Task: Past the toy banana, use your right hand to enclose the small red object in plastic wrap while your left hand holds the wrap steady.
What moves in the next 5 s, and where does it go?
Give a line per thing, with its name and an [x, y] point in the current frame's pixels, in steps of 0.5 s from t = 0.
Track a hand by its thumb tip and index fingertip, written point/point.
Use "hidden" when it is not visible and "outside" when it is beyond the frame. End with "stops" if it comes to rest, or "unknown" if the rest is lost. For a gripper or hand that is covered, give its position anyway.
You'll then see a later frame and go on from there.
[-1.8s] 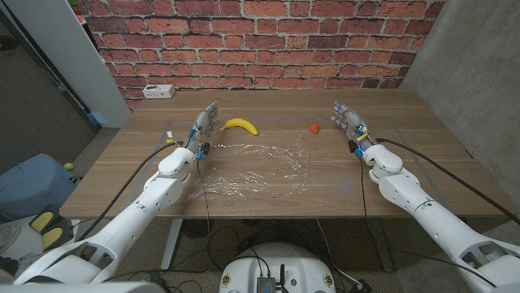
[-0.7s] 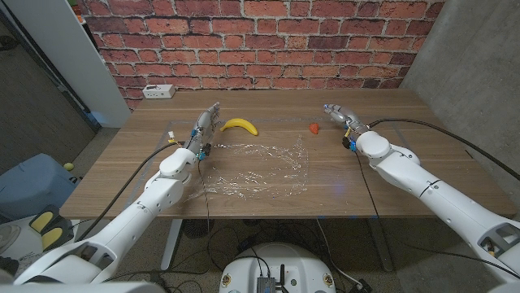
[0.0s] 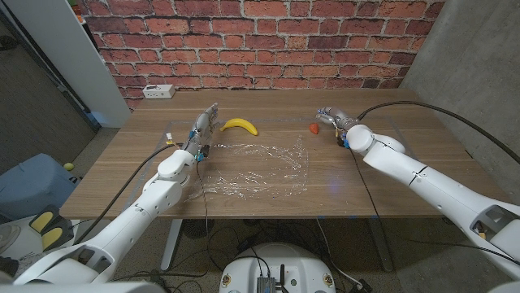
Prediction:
red strawberry: [314, 128] [314, 128] [314, 128] [314, 128] [314, 128] [314, 127] [311, 126] [309, 124] [303, 125] [294, 129] [285, 135]
left robot hand: [219, 122]/[217, 104] [219, 123]/[216, 104] [217, 124]/[214, 105] [216, 125]/[213, 106] [216, 125]/[213, 106] [216, 125]/[213, 106] [218, 125]/[215, 107] [219, 126]/[217, 107] [219, 128]/[219, 109] [219, 132]/[219, 114] [216, 137]/[219, 118]
right robot hand: [320, 120]/[317, 112] [317, 123]/[314, 116] [314, 126]/[312, 117] [311, 128]/[309, 120] [311, 130]/[310, 125] [312, 131]/[311, 126] [309, 130]/[307, 123] [306, 130]/[302, 121] [301, 131]/[296, 122] [290, 136]/[286, 127] [281, 141]/[276, 134]

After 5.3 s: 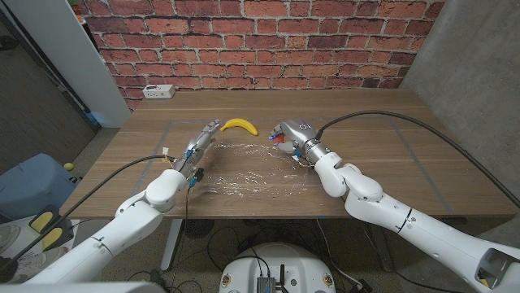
red strawberry: [279, 139] [271, 146] [262, 154] [260, 160] stops
left robot hand: [214, 140]/[219, 121] [218, 141]/[220, 126] [222, 142]/[222, 130] [222, 142]/[222, 130] [222, 142]/[222, 129] [223, 141]/[223, 128] stops
right robot hand: [275, 145]/[271, 138] [268, 152]/[262, 145] [260, 160]/[253, 153] [258, 165]/[251, 158] [258, 167]/[253, 158] [257, 165]/[259, 152] [265, 153]/[269, 142] [277, 146]/[283, 136] [287, 145]/[293, 135] [294, 146]/[303, 137] [298, 147]/[306, 141]

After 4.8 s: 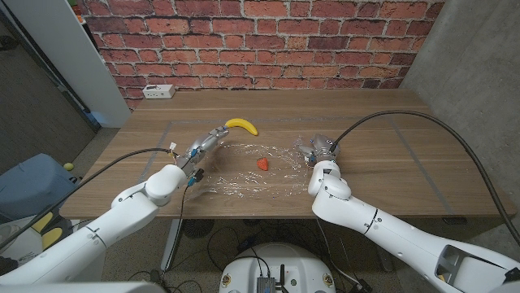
clear plastic wrap: [253, 169] [253, 169] [253, 169] [252, 169] [250, 168] [249, 168] [246, 168] [242, 167] [237, 167] [234, 167] [232, 168]
left robot hand: [224, 142]/[228, 129] [227, 140]/[224, 132] [229, 138]/[220, 135] [228, 143]/[219, 139] [223, 151]/[219, 145] [218, 155]/[214, 149] [213, 161]/[208, 154] [211, 163]/[206, 157] [211, 164]/[206, 157] [210, 162]/[205, 156] [208, 160]/[205, 154]
right robot hand: [297, 146]/[307, 140] [298, 148]/[305, 142] [299, 149]/[304, 143] [296, 148]/[298, 143] [289, 146]/[289, 141] [281, 142]/[283, 138] [270, 139]/[273, 135] [259, 137]/[263, 134] [250, 136]/[253, 133] [243, 138]/[246, 134] [237, 140]/[239, 137]

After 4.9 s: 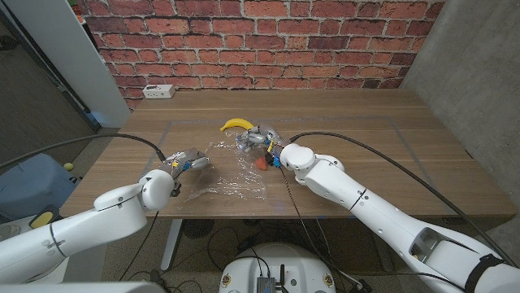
red strawberry: [261, 164] [259, 164] [256, 164] [253, 166] [250, 169] stops
left robot hand: [209, 160]/[205, 155] [206, 156]/[204, 151] [203, 153]/[208, 148] [208, 157]/[212, 147] [212, 160]/[216, 146] [217, 169]/[219, 152] [217, 177]/[219, 158] [216, 184]/[220, 165] [217, 190]/[222, 171] [216, 193]/[223, 177] [214, 195]/[221, 182]
right robot hand: [238, 139]/[240, 136] [232, 143]/[232, 140] [232, 160]/[226, 144] [227, 154]/[219, 143] [222, 149]/[213, 142] [223, 145]/[221, 139] [239, 155]/[233, 146] [246, 166]/[238, 154] [256, 178]/[244, 163] [262, 189]/[246, 173] [258, 198]/[240, 181]

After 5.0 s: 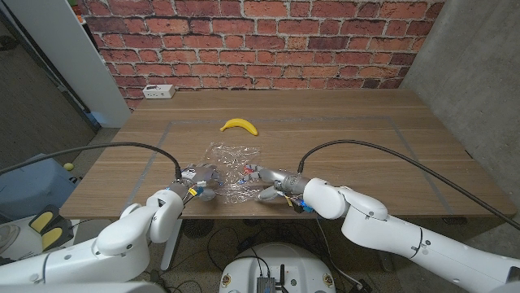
clear plastic wrap: [229, 173] [227, 173] [228, 172] [228, 169] [228, 168] [228, 166] [228, 161] [228, 157] stops
left robot hand: [214, 195]/[221, 182] [212, 193]/[218, 184] [212, 188]/[217, 181] [211, 182]/[215, 176] [210, 175]/[216, 168] [211, 164]/[215, 158] [217, 154]/[219, 147] [222, 145]/[223, 139] [226, 141]/[227, 137] [228, 140]/[229, 135] [227, 134]/[224, 127]
right robot hand: [258, 198]/[240, 181] [253, 200]/[236, 188] [252, 186]/[240, 179] [252, 171]/[245, 167] [256, 160]/[252, 155] [258, 158]/[254, 148] [260, 157]/[255, 149] [260, 156]/[255, 151] [255, 159]/[250, 154] [252, 167]/[246, 153] [246, 168]/[240, 154]

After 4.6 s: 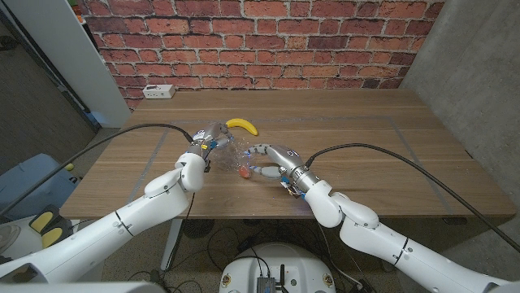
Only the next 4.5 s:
left robot hand: [228, 140]/[230, 135] [226, 132]/[223, 124] [225, 124]/[216, 114] [220, 118]/[209, 107] [213, 115]/[202, 104] [212, 115]/[203, 105] [212, 116]/[203, 106] [211, 116]/[203, 107] [209, 116]/[202, 107] [206, 116]/[201, 107]
right robot hand: [252, 168]/[245, 153] [244, 168]/[238, 154] [237, 168]/[231, 155] [232, 168]/[226, 158] [232, 170]/[224, 164] [232, 172]/[224, 163] [230, 168]/[224, 156] [231, 154]/[229, 141] [240, 137]/[239, 125] [249, 121]/[250, 110]

